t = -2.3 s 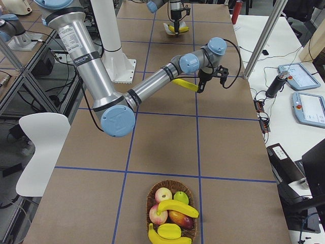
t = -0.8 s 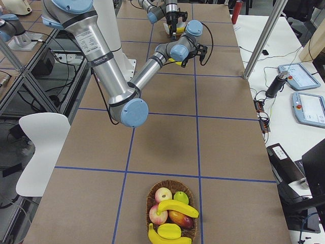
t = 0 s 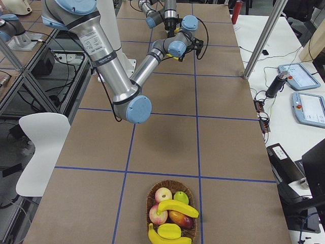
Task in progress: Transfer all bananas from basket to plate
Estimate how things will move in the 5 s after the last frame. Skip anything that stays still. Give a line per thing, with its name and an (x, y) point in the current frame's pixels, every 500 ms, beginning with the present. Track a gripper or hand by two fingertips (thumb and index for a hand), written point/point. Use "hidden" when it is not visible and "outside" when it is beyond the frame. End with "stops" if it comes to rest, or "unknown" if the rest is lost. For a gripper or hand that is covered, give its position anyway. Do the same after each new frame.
yellow banana: (173, 56) (173, 56) (173, 56) (173, 56) (173, 56) (174, 56) hidden hidden hidden hidden (183, 20)
robot's left gripper: (170, 49)/(171, 47) (166, 52)/(167, 49) (164, 53)/(166, 51) (164, 54)/(165, 52) (164, 56)/(165, 54) (164, 55)/(165, 55) (165, 56)/(166, 55) (169, 58)/(170, 57) (175, 44)/(177, 44) (177, 29)/(179, 30) (177, 21)/(178, 21)
robot's right gripper: (182, 56)/(180, 61) (182, 56)/(180, 61) (182, 56)/(180, 61) (182, 56)/(180, 60) (181, 56)/(180, 61) (181, 55)/(179, 62) (182, 51)/(179, 62) (191, 52)/(187, 64) (199, 59)/(194, 71) (201, 63)/(196, 75) (200, 70)/(196, 82)

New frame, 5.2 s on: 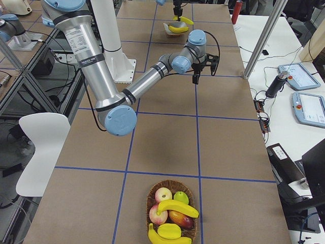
yellow banana: (183, 20) (182, 20) (181, 21) (178, 24) stops
human hand: outside outside outside outside (10, 211)/(13, 218) outside (24, 176)/(29, 181) outside outside outside outside
robot's left gripper: (177, 21)/(179, 21) (177, 21)/(179, 22) (174, 21)/(176, 21) (172, 19)/(176, 20) (180, 15)/(184, 15) (190, 14)/(194, 14) (196, 15)/(201, 16) (196, 19)/(200, 20) (196, 23)/(198, 25) (196, 19)/(196, 24) (193, 21)/(193, 27)
robot's right gripper: (200, 71)/(196, 83) (200, 72)/(196, 84) (201, 73)/(198, 85) (202, 75)/(199, 87) (203, 88)/(200, 101) (200, 118)/(200, 132) (201, 157)/(201, 173) (196, 186)/(196, 203) (196, 197)/(196, 214) (193, 200)/(192, 218) (191, 204)/(189, 221)

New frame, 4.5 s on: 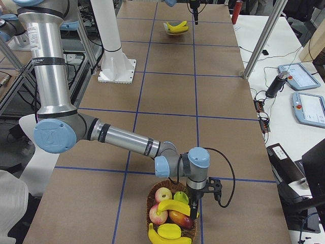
yellow banana: (178, 207) (178, 207) (178, 207) (177, 207) (180, 202) (187, 193) (190, 167) (191, 130) (191, 93) (190, 70) (185, 60)
robot's left gripper: (196, 19)/(196, 24) (193, 21)/(193, 27) (193, 22)/(193, 27) (193, 22)/(193, 28) (193, 22)/(193, 27) (193, 22)/(192, 27) (191, 24)/(191, 29) (184, 36)/(185, 37) (181, 38)/(184, 36) (180, 36)/(185, 32) (179, 37)/(184, 31)
robot's right gripper: (193, 201)/(192, 218) (191, 204)/(189, 221) (191, 204)/(190, 222) (192, 205)/(191, 222) (193, 210)/(193, 217) (202, 199)/(202, 206) (222, 155)/(222, 161) (219, 114)/(218, 119) (209, 86)/(206, 90) (199, 64)/(196, 68) (194, 55)/(191, 59)

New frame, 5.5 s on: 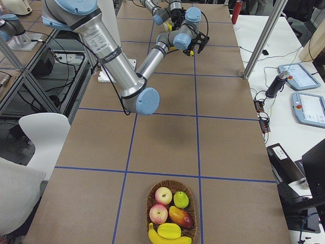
yellow banana: (181, 49) (179, 48) (178, 47) (178, 47) (178, 47) (177, 48) (178, 48) (180, 48) (179, 40) (177, 28) (177, 22)
robot's left gripper: (176, 40)/(181, 34) (174, 43)/(179, 37) (171, 45)/(175, 40) (169, 47)/(173, 42) (170, 47)/(173, 43) (171, 47)/(173, 45) (171, 48)/(173, 46) (173, 48)/(175, 46) (177, 38)/(179, 37) (175, 27)/(177, 25) (173, 23)/(175, 21)
robot's right gripper: (190, 51)/(187, 55) (188, 49)/(185, 53) (187, 49)/(185, 53) (187, 49)/(185, 53) (187, 49)/(184, 53) (186, 49)/(184, 53) (188, 45)/(182, 55) (191, 47)/(185, 58) (195, 53)/(188, 64) (198, 57)/(192, 68) (198, 60)/(192, 71)

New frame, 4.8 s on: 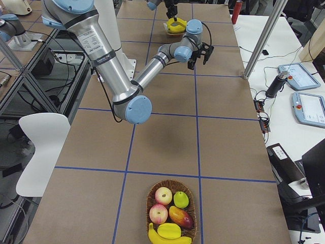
yellow banana: (176, 21) (177, 22) (179, 22) (181, 20) (182, 21) (182, 23) (183, 25) stops
robot's left gripper: (173, 23)/(176, 21) (173, 24)/(175, 23) (174, 24)/(176, 22) (177, 22)/(179, 20) (177, 22)/(179, 20) (176, 21)/(178, 19) (172, 21)/(177, 17) (181, 17)/(187, 13) (193, 13)/(198, 10) (200, 14)/(204, 13) (200, 17)/(203, 17)
robot's right gripper: (198, 58)/(192, 69) (198, 60)/(192, 71) (198, 60)/(192, 71) (198, 61)/(192, 72) (197, 61)/(191, 72) (197, 61)/(191, 72) (197, 61)/(191, 72) (199, 64)/(193, 75) (203, 81)/(200, 92) (203, 112)/(204, 126) (200, 156)/(204, 173)

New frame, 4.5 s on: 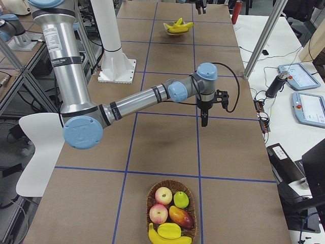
robot's left gripper: (200, 14)/(204, 14) (199, 17)/(203, 17) (198, 21)/(201, 21) (197, 23)/(200, 23) (196, 23)/(199, 24) (196, 25)/(199, 25) (196, 25)/(198, 26) stops
robot's right gripper: (203, 113)/(204, 127) (200, 157)/(204, 174) (181, 192)/(187, 211) (171, 211)/(177, 232) (183, 218)/(188, 240) (191, 229)/outside (191, 230)/outside (189, 227)/outside (185, 231)/outside (185, 232)/outside (182, 236)/outside

